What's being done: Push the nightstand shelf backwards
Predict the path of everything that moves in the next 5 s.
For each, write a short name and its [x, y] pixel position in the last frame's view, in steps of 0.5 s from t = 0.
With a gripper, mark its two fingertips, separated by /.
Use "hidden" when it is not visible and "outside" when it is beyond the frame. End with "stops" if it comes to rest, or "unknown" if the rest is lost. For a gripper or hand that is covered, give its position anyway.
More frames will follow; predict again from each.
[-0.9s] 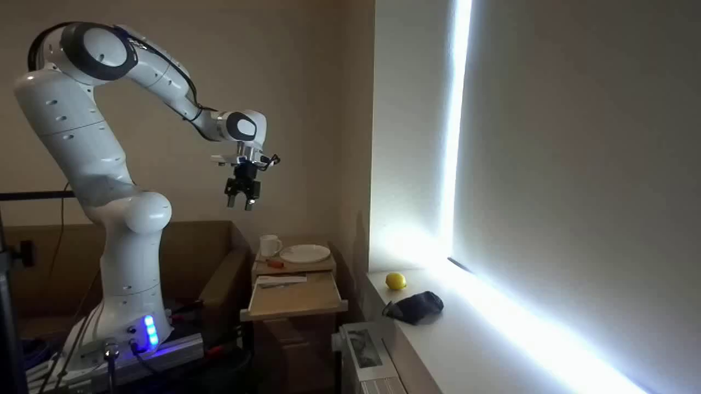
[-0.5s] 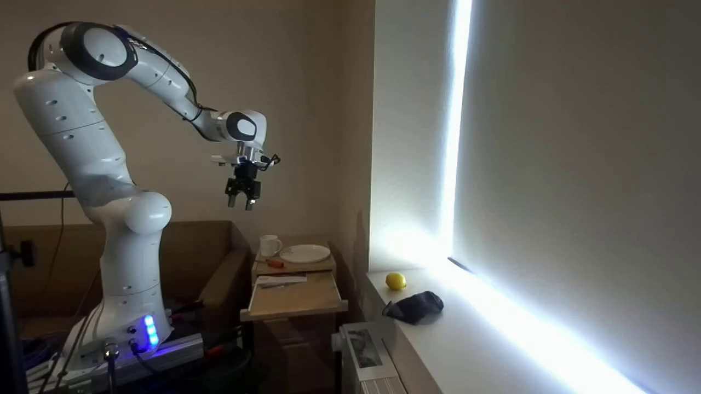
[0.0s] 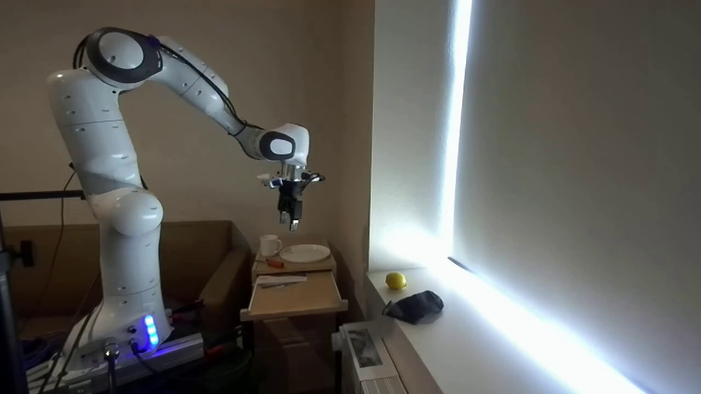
gripper: [293, 229]/[283, 224] [305, 275]/[302, 265] [309, 293]/[306, 284] [302, 319]/[301, 309] [300, 319]/[300, 309] [293, 341]/[295, 332] [295, 344]/[297, 334] [305, 340]/[305, 331] [302, 334]/[299, 324] [295, 309]/[286, 301] [292, 294]/[280, 288]

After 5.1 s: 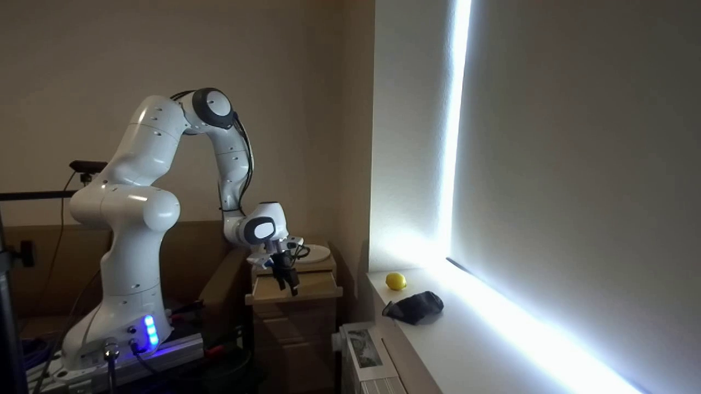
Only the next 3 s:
gripper: [295, 294]/[283, 289] [306, 300]/[296, 296] [293, 309]/[283, 303] [294, 312]/[283, 306] [297, 315]/[286, 309] stops

